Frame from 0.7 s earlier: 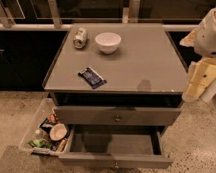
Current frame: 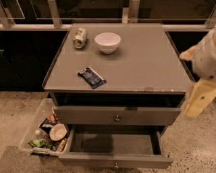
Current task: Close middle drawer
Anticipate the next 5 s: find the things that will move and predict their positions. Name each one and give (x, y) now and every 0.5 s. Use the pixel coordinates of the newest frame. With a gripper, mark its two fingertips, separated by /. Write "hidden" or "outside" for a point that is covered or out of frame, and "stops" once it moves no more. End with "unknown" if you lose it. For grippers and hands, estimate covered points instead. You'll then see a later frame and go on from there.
robot gripper: (180, 56)/(188, 116) (171, 90)/(174, 151) (162, 124)/(165, 172) (163, 129)/(166, 172) (168, 137)/(171, 172) (175, 153)/(177, 172) outside outside outside (160, 167)/(161, 172) (152, 164)/(152, 172)

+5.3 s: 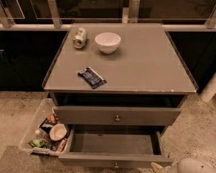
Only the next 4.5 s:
gray drawer with metal knob: (116, 147) (116, 147) (116, 147) (116, 147) (116, 147) (116, 144) (116, 140) (116, 137) (116, 133) (116, 130)
robot gripper: (152, 164)/(152, 172) outside outside outside (148, 167)/(143, 172) (147, 163)/(140, 172) (146, 158)/(139, 172) (145, 151)/(138, 172) (142, 144)/(136, 172) (141, 138)/(133, 165)

